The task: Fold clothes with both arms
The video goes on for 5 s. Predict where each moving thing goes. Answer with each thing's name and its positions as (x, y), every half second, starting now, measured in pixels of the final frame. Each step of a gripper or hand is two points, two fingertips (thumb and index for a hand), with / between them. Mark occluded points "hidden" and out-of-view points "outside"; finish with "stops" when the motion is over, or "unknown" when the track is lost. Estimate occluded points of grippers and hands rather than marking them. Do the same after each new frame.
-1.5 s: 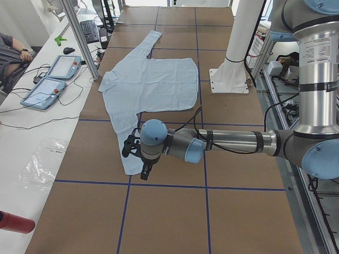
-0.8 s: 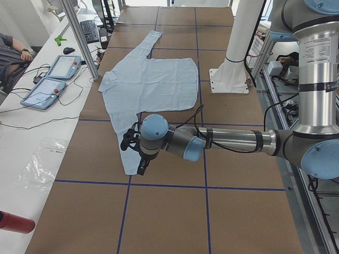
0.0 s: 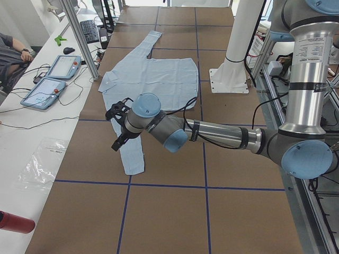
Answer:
robot's right gripper: (162, 4)/outside (157, 13)/(156, 9) (154, 25)/(154, 21) (151, 31)/(150, 27) (150, 32)/(150, 29) (151, 33)/(151, 30) (151, 33)/(151, 31) (150, 32)/(150, 31) (145, 28)/(145, 28) (138, 28)/(138, 28) (134, 40)/(134, 40)

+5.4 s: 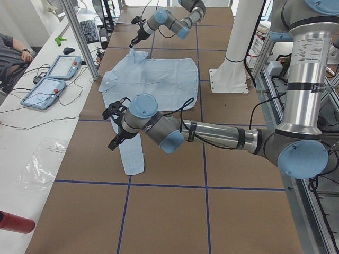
seated person's hand: (22, 59)/(25, 61) (20, 58)/(23, 61) (18, 58)/(21, 60) (16, 57)/(19, 59) outside outside outside outside outside outside outside
robot's left gripper: (113, 147)/(127, 133) (113, 147)/(127, 134) (114, 148)/(127, 134) (116, 150)/(129, 136) (115, 147)/(129, 134) (130, 146)/(140, 131) (143, 152)/(147, 137) (142, 162)/(144, 148) (138, 168)/(139, 155) (139, 170)/(140, 157) (140, 171)/(141, 159)
robot's right gripper: (129, 49)/(129, 49) (126, 60)/(126, 60) (129, 68)/(129, 68) (125, 71)/(128, 67) (121, 64)/(127, 58) (130, 42)/(132, 36) (140, 18)/(139, 14) (148, 11)/(147, 7) (150, 10)/(149, 6) stops

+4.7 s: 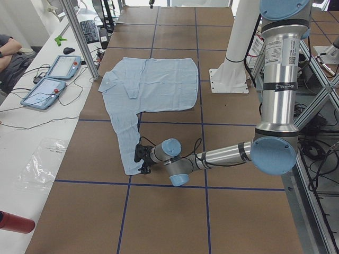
light blue shirt: (147, 93) (147, 93) (147, 93) (147, 93) (147, 92) (147, 92) (147, 91) (148, 89) (149, 87) stops
robot's left gripper: (139, 169)/(141, 157) (140, 171)/(141, 159) (140, 172)/(141, 161) (140, 172)/(141, 163) (140, 167)/(140, 167) (141, 156)/(141, 156) (135, 130)/(135, 130) (126, 90)/(126, 90) (129, 64)/(129, 64) (135, 57)/(135, 56) (146, 64)/(146, 64)

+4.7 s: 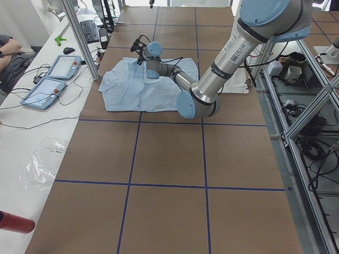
robot's left gripper: (140, 59)/(140, 59) (149, 66)/(150, 65) (151, 69)/(156, 61) (153, 76)/(159, 68) (161, 90)/(166, 81) (175, 105)/(176, 94) (187, 111)/(185, 101) (187, 109)/(186, 106) (188, 109)/(187, 106) (190, 109)/(189, 106) (190, 106)/(190, 106)
robot's right gripper: (151, 9)/(150, 6) (151, 9)/(150, 6) (150, 9)/(150, 5) (156, 22)/(156, 18) (171, 37)/(172, 32) (179, 43)/(180, 38) (180, 43)/(181, 39) stops

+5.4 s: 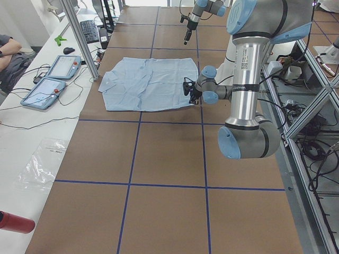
light blue shirt: (149, 85) (149, 85) (149, 85) (149, 85) (149, 85) (149, 85) (149, 85) (149, 83) (150, 80) (156, 80) (162, 80)
robot's left gripper: (190, 103)/(190, 103) (189, 100)/(189, 100) (187, 99)/(187, 99) (187, 98)/(187, 98) (187, 98)/(187, 98) (187, 98)/(187, 98) (187, 98)/(187, 98) (188, 95)/(188, 95) (203, 80)/(203, 80) (212, 68)/(212, 68) (186, 74)/(186, 74)
robot's right gripper: (185, 45)/(185, 41) (188, 50)/(189, 46) (190, 56)/(190, 52) (190, 59)/(190, 56) (190, 60)/(190, 57) (190, 61)/(190, 59) (189, 60)/(189, 60) (189, 57)/(189, 57) (200, 44)/(200, 44) (205, 30)/(205, 30) (189, 36)/(189, 36)

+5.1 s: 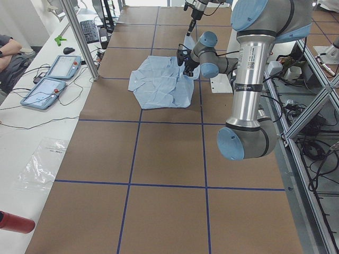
light blue shirt: (164, 80) (161, 81) (159, 81) (156, 82) stops
robot's left gripper: (180, 73)/(180, 73) (155, 73)/(155, 73) (146, 80)/(146, 80) (144, 93)/(144, 93) (141, 99)/(141, 99) (138, 98)/(138, 98) (138, 100)/(138, 98) (147, 99)/(151, 89) (164, 103)/(167, 92) (172, 106)/(172, 97) (175, 106)/(175, 99)
robot's right gripper: (185, 36)/(185, 36) (165, 37)/(165, 37) (154, 45)/(154, 45) (147, 53)/(147, 52) (145, 51)/(145, 51) (145, 51)/(145, 51) (145, 52)/(145, 51) (146, 52)/(148, 46) stops

